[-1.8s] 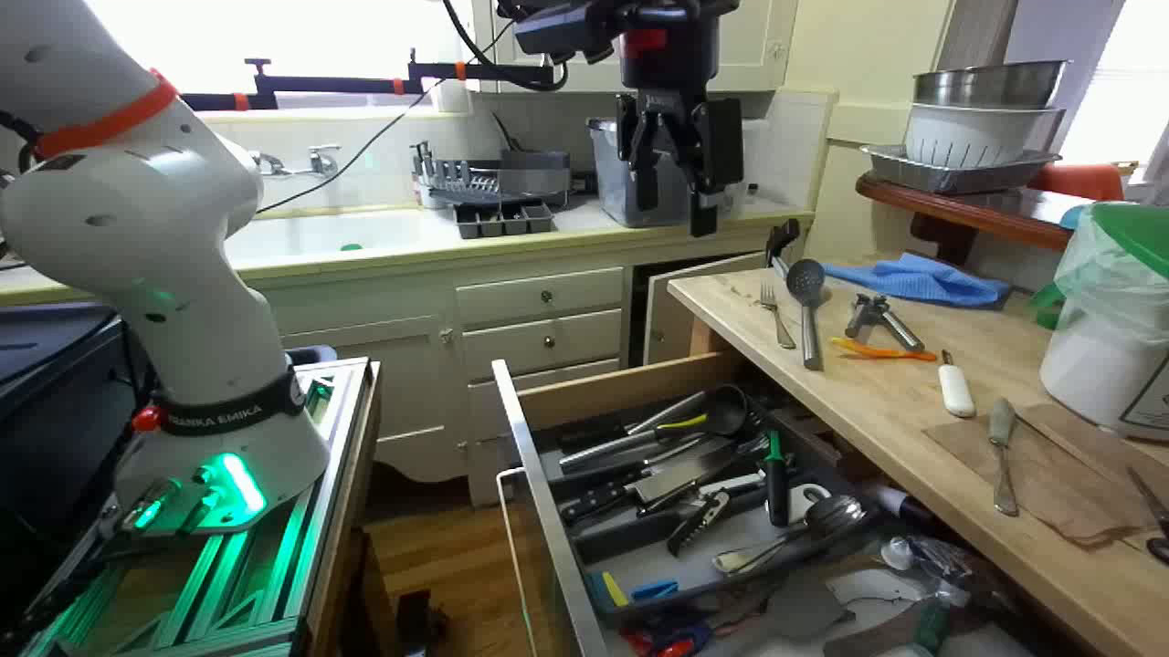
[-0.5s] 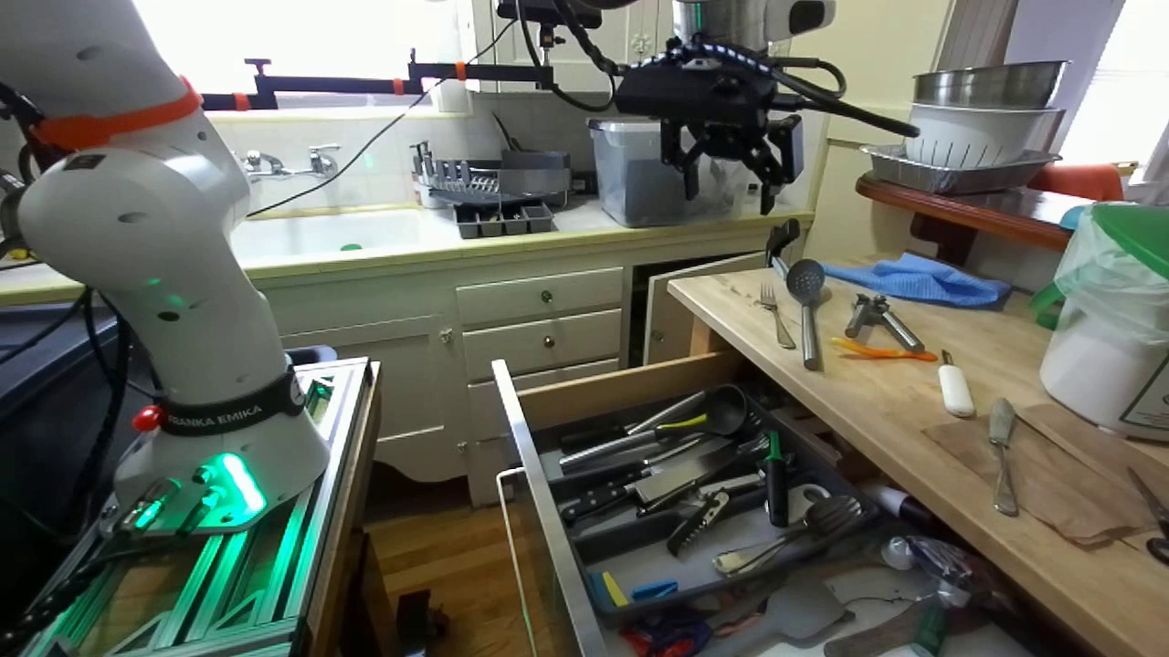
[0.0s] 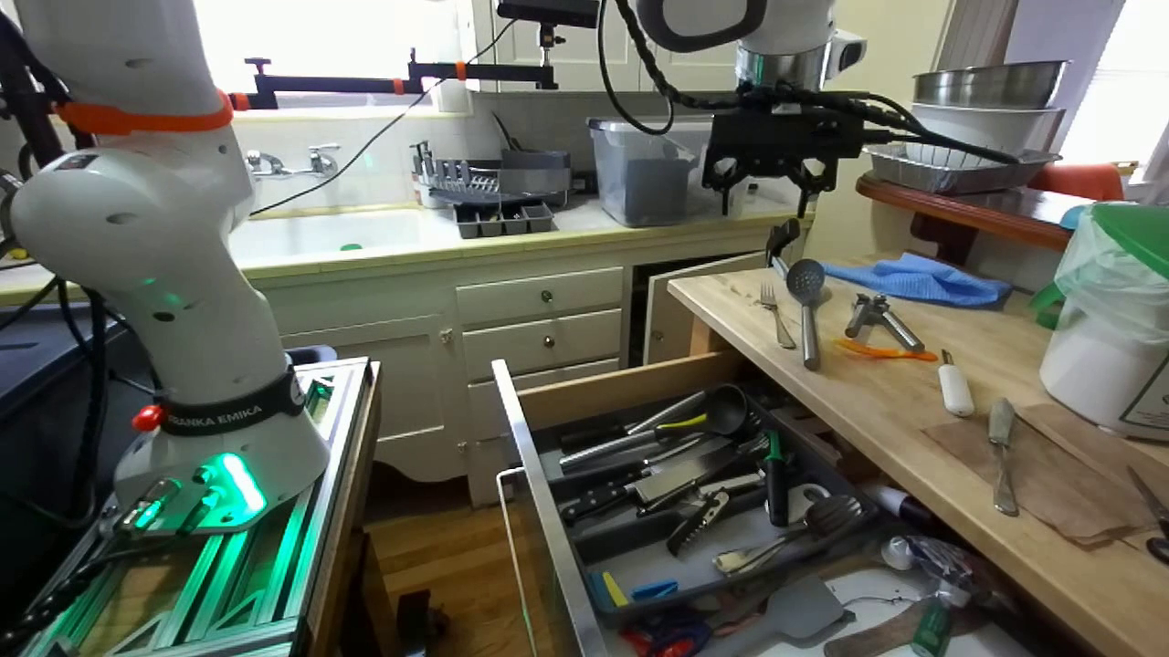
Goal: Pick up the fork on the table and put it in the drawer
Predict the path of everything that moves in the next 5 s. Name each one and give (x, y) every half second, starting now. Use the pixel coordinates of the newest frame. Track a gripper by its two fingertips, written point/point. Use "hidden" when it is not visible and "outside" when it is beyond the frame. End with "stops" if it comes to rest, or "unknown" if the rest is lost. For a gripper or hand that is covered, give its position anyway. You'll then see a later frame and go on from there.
gripper: (797, 216)/(728, 214) (774, 245)/(716, 246) (763, 259)/(708, 256) (767, 261)/(712, 259) (787, 286)/(732, 287) (784, 289)/(731, 292) (785, 297)/(739, 300) (786, 301)/(746, 305) (784, 305)/(752, 308) (789, 311)/(761, 313) (782, 313)/(764, 314)

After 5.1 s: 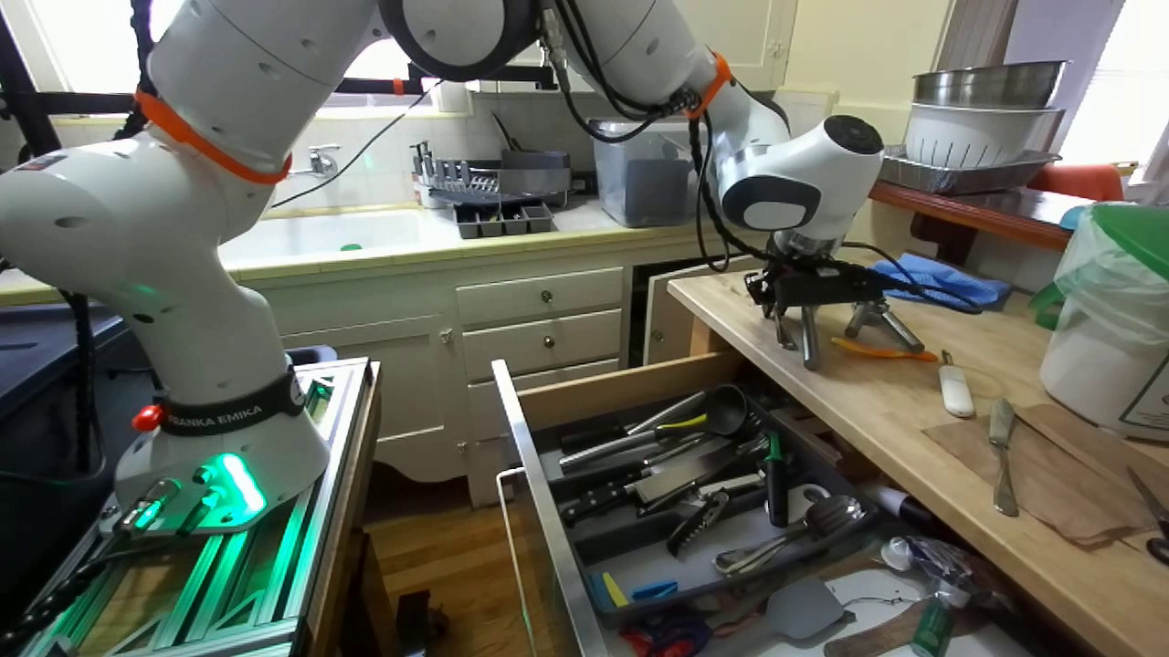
silver fork: (778, 318) (779, 289) (780, 261) (765, 281) (748, 311) (729, 342) (711, 374) (696, 422) (681, 473) (721, 490) (742, 503)
gripper: (779, 313)/(765, 314) (774, 303)/(769, 303) (781, 252)/(776, 251) (780, 267)/(773, 265) (736, 339)/(729, 336) (721, 345)/(715, 341) (744, 359)/(738, 356) (718, 408)/(712, 404) (694, 480)/(688, 474) (748, 496)/(742, 490) (757, 508)/(752, 502)

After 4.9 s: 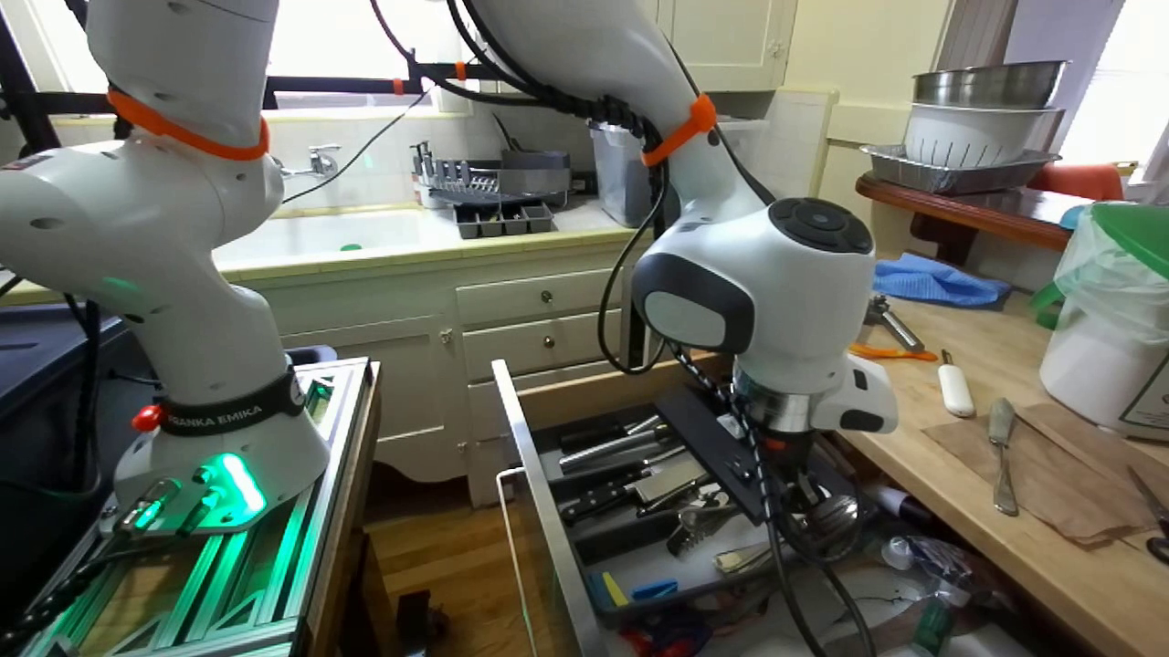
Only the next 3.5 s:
silver fork: (740, 502) (748, 505) (758, 520) (768, 535) stops
gripper: (757, 508)/(752, 502) (766, 504)/(761, 498) (767, 523)/(762, 518) (800, 536)/(795, 530) (805, 530)/(800, 525) (803, 536)/(799, 530) (802, 534)/(797, 529) (808, 540)/(790, 520)

